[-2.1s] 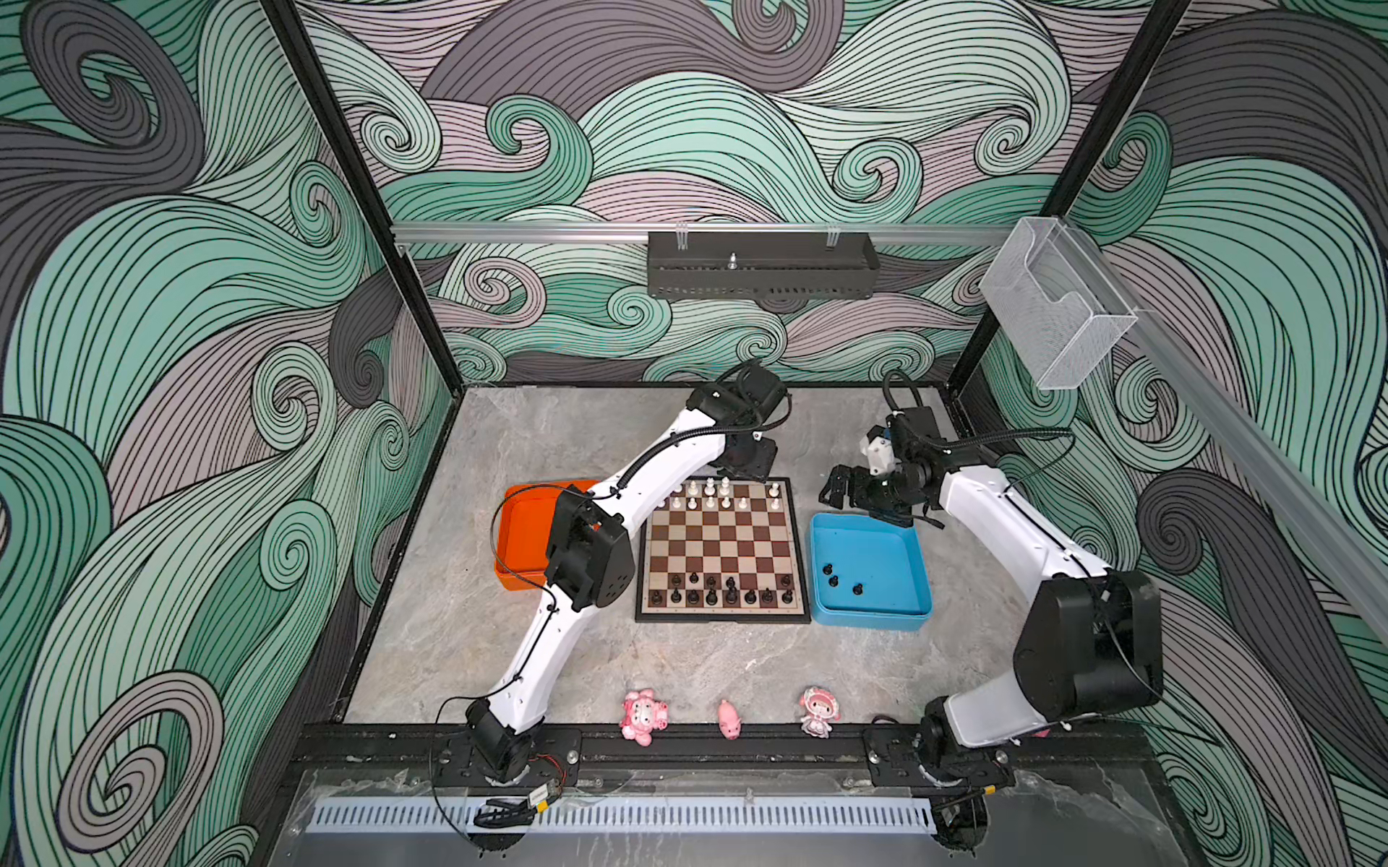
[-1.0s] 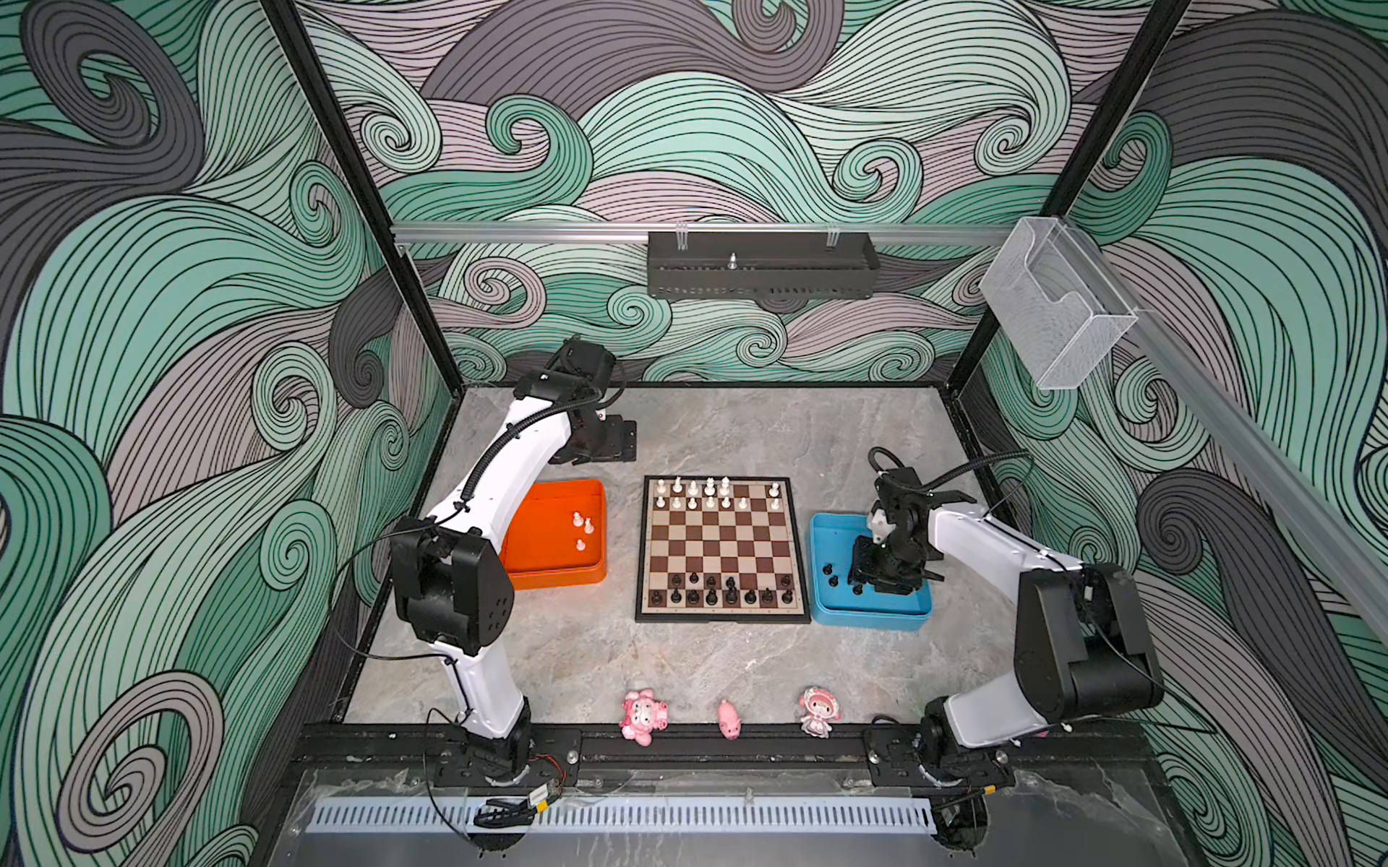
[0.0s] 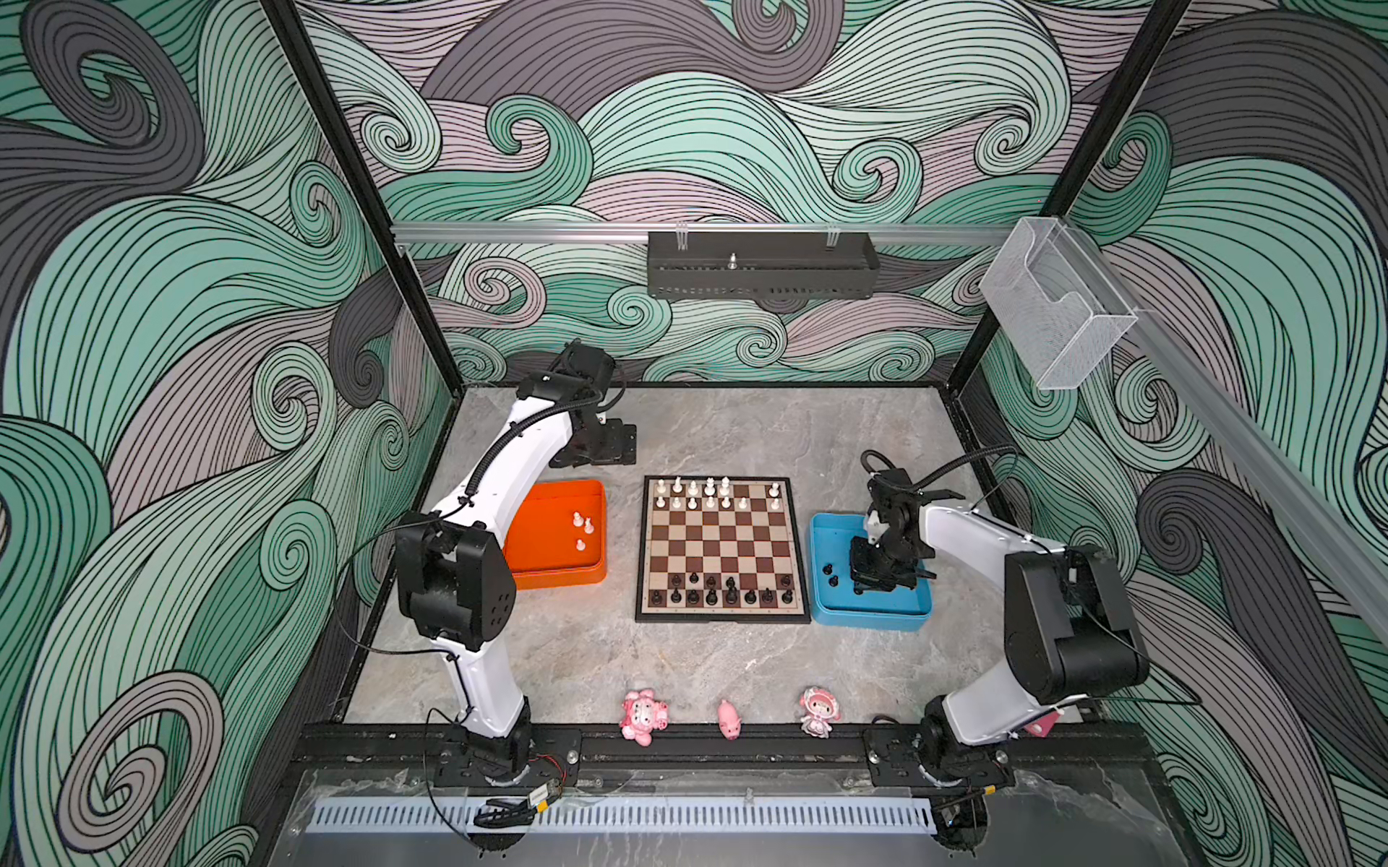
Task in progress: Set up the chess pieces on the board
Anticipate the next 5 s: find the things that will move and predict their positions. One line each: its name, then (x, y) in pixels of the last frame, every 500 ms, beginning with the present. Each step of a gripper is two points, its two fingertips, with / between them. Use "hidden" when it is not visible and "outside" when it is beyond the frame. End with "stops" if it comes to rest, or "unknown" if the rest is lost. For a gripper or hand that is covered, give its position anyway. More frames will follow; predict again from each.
black pawn: (857, 587) (841, 572) (781, 565) (748, 563) (743, 569) (746, 577) stops
robot's left gripper: (575, 460)/(627, 458) (575, 464)/(627, 461) (559, 478)/(608, 468) stops
robot's right gripper: (856, 585)/(861, 586) (859, 555)/(863, 556) (778, 548)/(782, 547) (745, 560)/(749, 559) (743, 565)/(747, 564) (746, 573)/(750, 572) (746, 575)/(751, 574) (746, 576)/(750, 575) (745, 579)/(754, 577) (739, 558)/(756, 555) (779, 503)/(817, 506)

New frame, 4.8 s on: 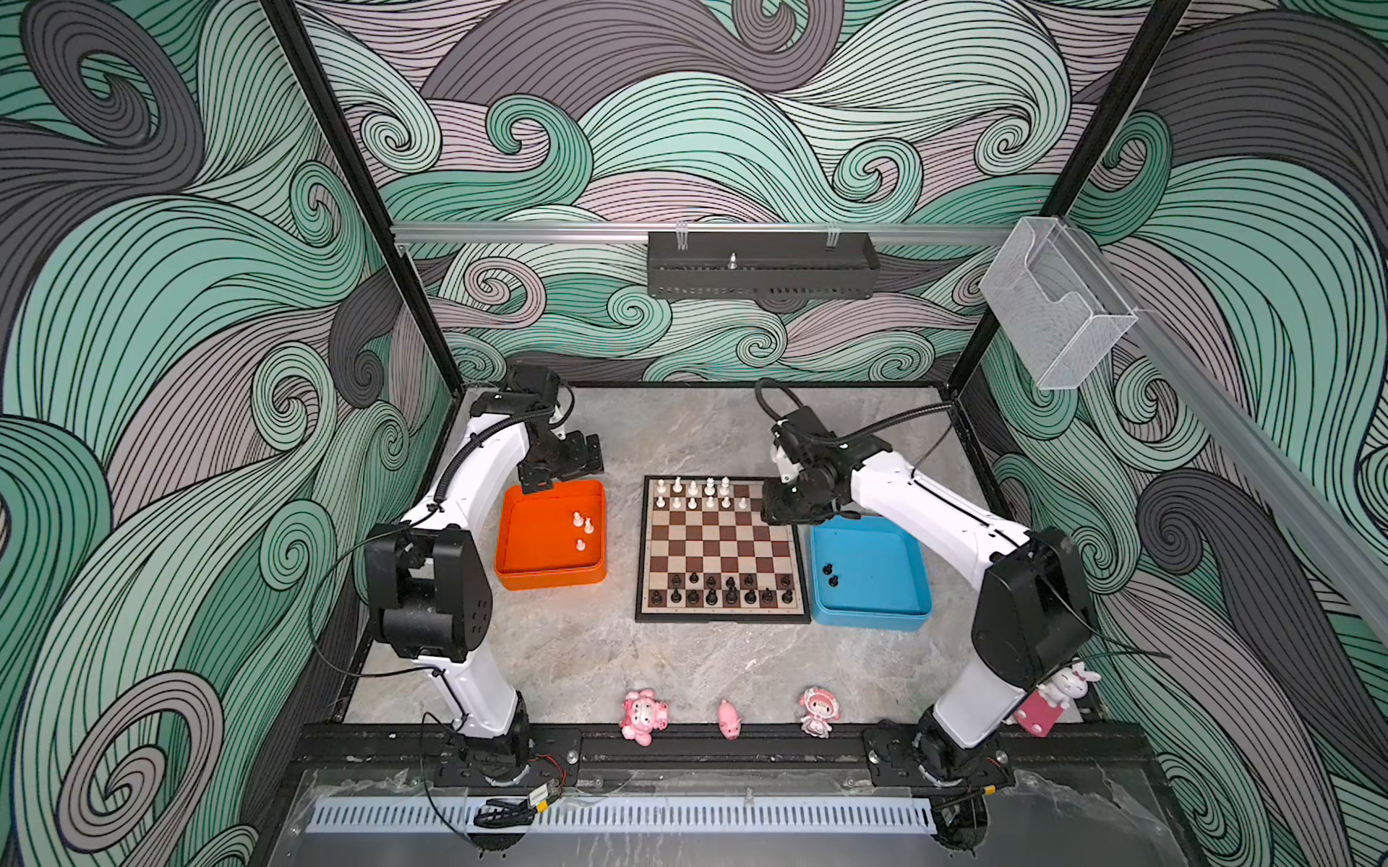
black pawn: (833, 581) (833, 581) (833, 581) (833, 581) (833, 581) (833, 581) (833, 579) (834, 565) (825, 543) (794, 536) (766, 562)
robot's left gripper: (553, 485)/(601, 469) (575, 475)/(625, 468) (664, 487)/(712, 500) (668, 488)/(717, 502) (665, 487)/(714, 501) (662, 487)/(711, 499) (658, 486)/(708, 497) (651, 485)/(701, 495) (612, 476)/(662, 475) (559, 435)/(608, 423) (548, 449)/(596, 434)
robot's right gripper: (762, 517)/(787, 517) (814, 512)/(863, 523) (839, 564)/(882, 573) (829, 574)/(865, 581) (828, 574)/(849, 579) (828, 575)/(841, 577) (830, 578)/(838, 579) (829, 571)/(835, 571) (829, 538)/(834, 538) (789, 529)/(793, 528) (763, 565)/(767, 564)

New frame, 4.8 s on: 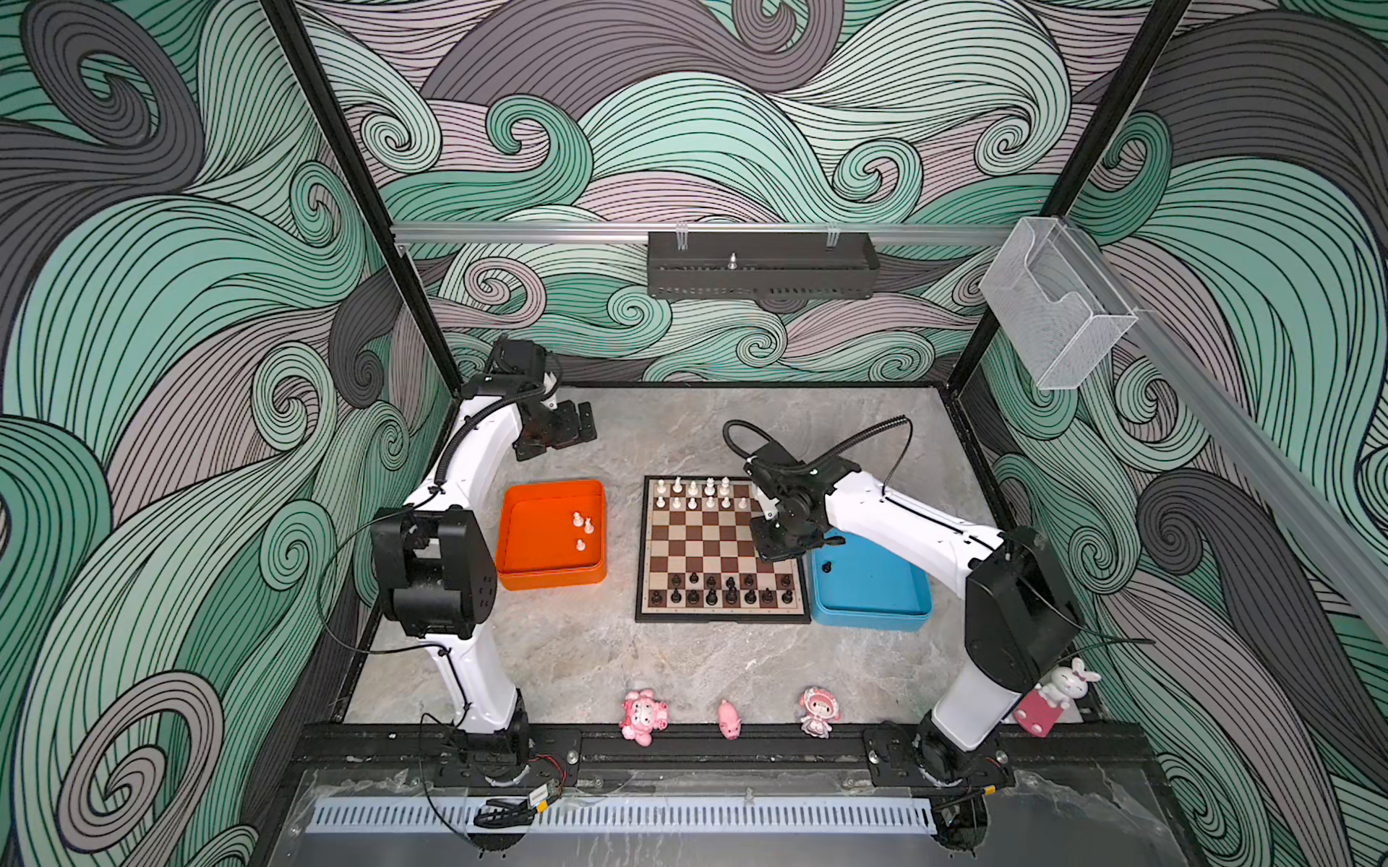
robot's left gripper: (548, 448)/(596, 433) (547, 449)/(595, 433) (547, 449)/(594, 433) (547, 449)/(594, 433) (547, 450)/(594, 434) (547, 450)/(594, 435) (544, 450)/(592, 435) (613, 456)/(664, 457) (664, 476)/(714, 485) stops
robot's right gripper: (769, 554)/(773, 553) (762, 572)/(766, 571) (762, 576)/(766, 576) (764, 577)/(768, 576) (761, 578)/(772, 576) (758, 569)/(775, 566) (775, 517)/(822, 521) (829, 534)/(876, 545) (830, 554)/(859, 560) (824, 565)/(842, 568) (826, 565)/(837, 567)

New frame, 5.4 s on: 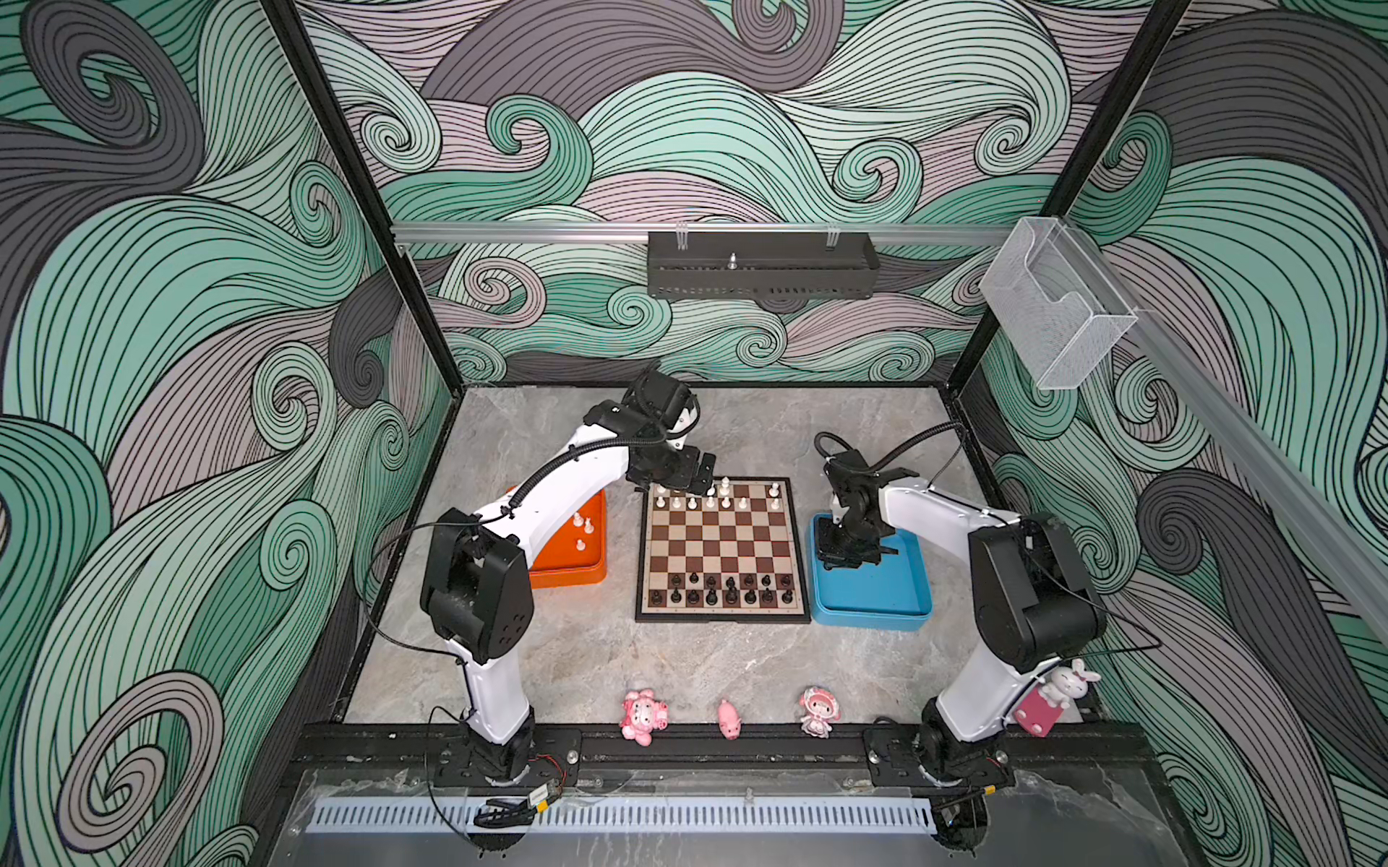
black pawn: (826, 564) (814, 536) (743, 520) (659, 550) (649, 574) stops
robot's left gripper: (661, 475)/(710, 483) (630, 463)/(680, 466) (529, 455)/(574, 433) (511, 466)/(550, 437) stops
robot's right gripper: (826, 563)/(831, 564) (824, 540)/(829, 540) (738, 513)/(743, 512) (654, 550)/(658, 548) (652, 574)/(656, 572) stops

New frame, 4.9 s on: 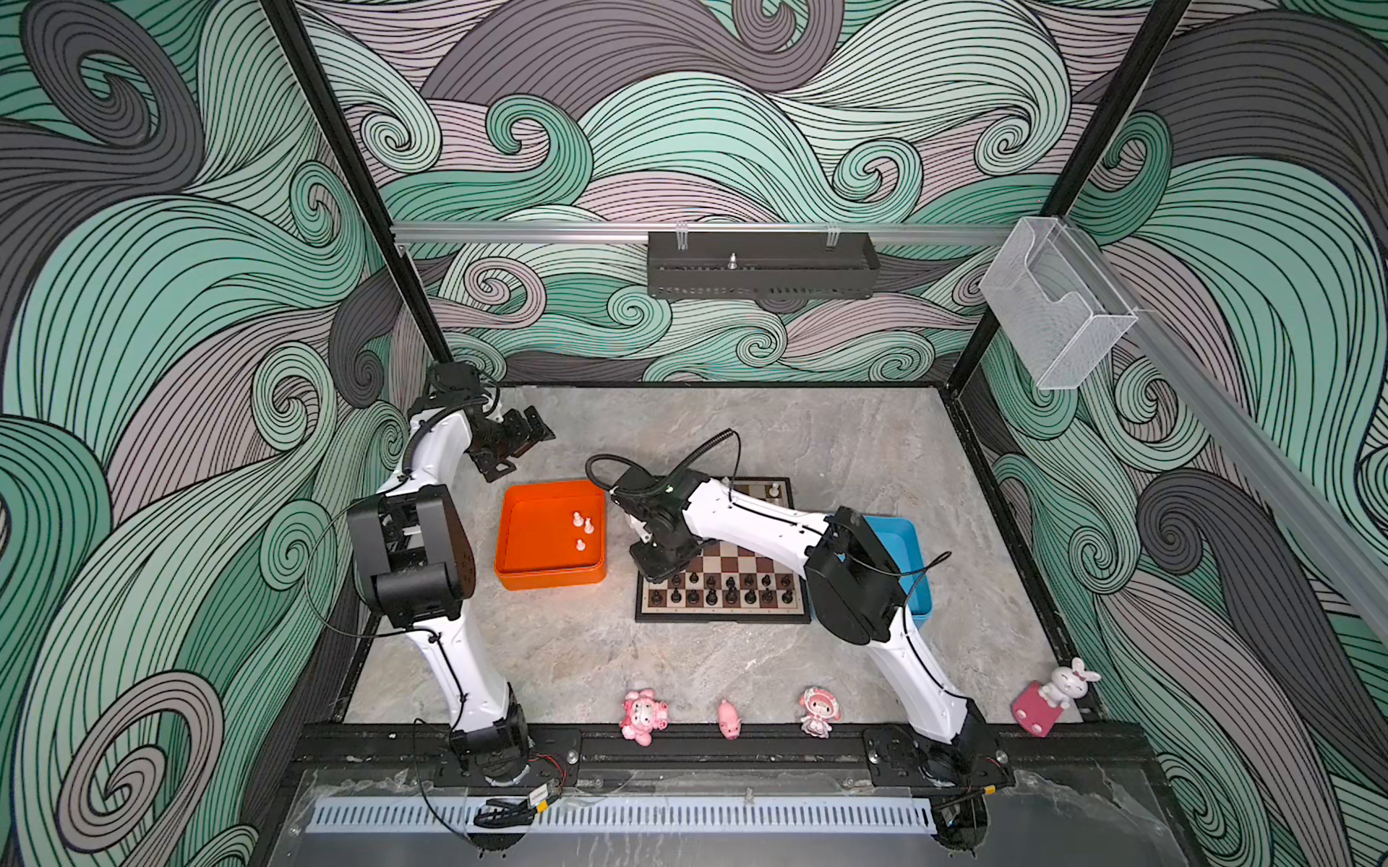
robot's left gripper: (516, 466)/(552, 436) (516, 466)/(552, 436) (516, 467)/(552, 436) (539, 495)/(581, 472) (543, 514)/(577, 502) (560, 517)/(585, 510) (566, 518)/(585, 514) (570, 516)/(585, 514) (575, 519)/(584, 518) (577, 519)/(582, 519) (574, 495)/(579, 495)
robot's right gripper: (654, 578)/(663, 573) (652, 574)/(663, 568) (665, 533)/(681, 528) (753, 501)/(803, 500) (778, 501)/(827, 507) stops

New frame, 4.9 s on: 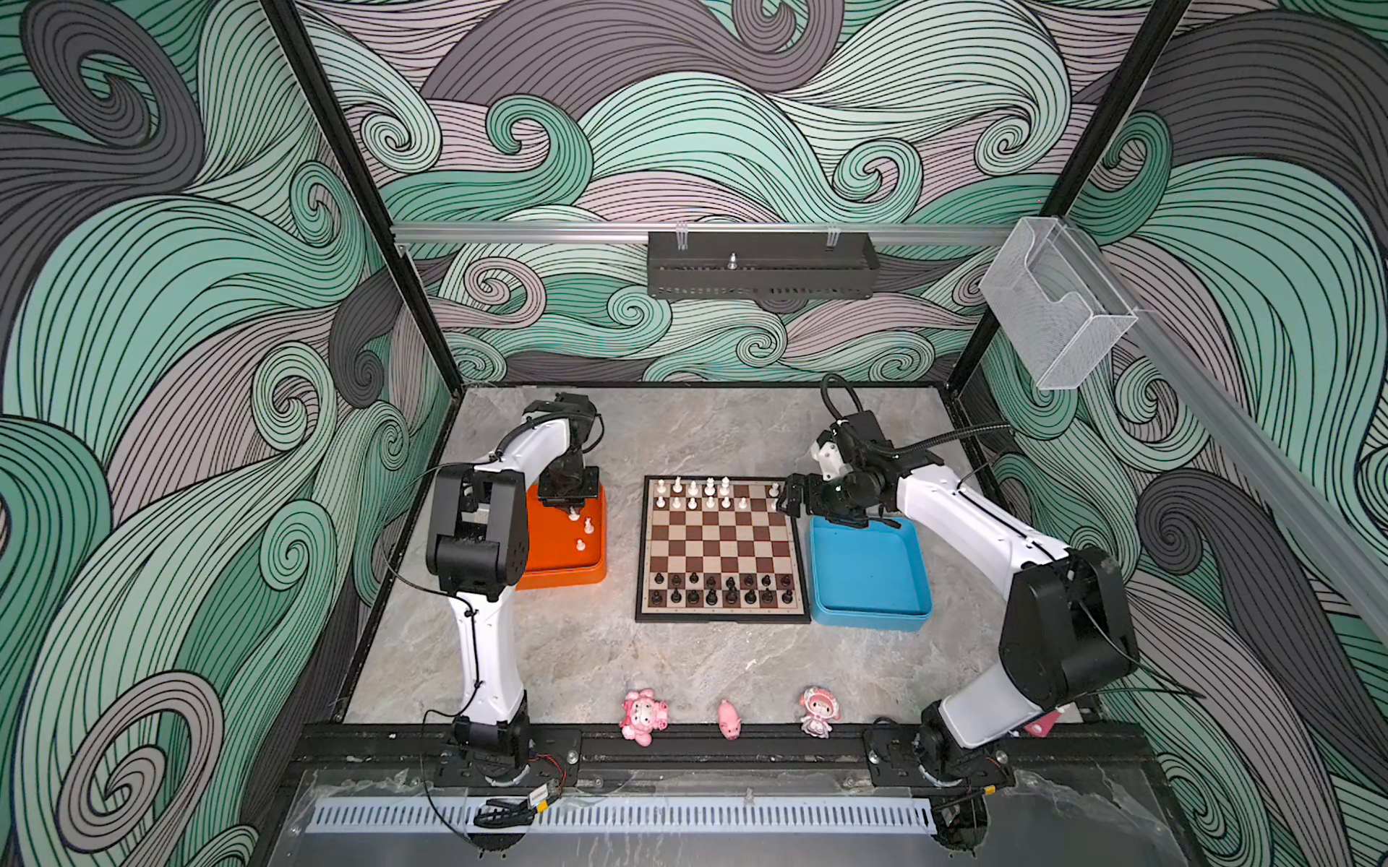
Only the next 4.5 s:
white chess piece: (573, 512) hidden hidden hidden hidden hidden (742, 490) stops
robot's left gripper: (572, 513)/(577, 512) (634, 418)/(638, 418) (724, 453)/(728, 455) (740, 454)/(744, 456) (742, 470)/(746, 472) (742, 478)/(747, 480) stops

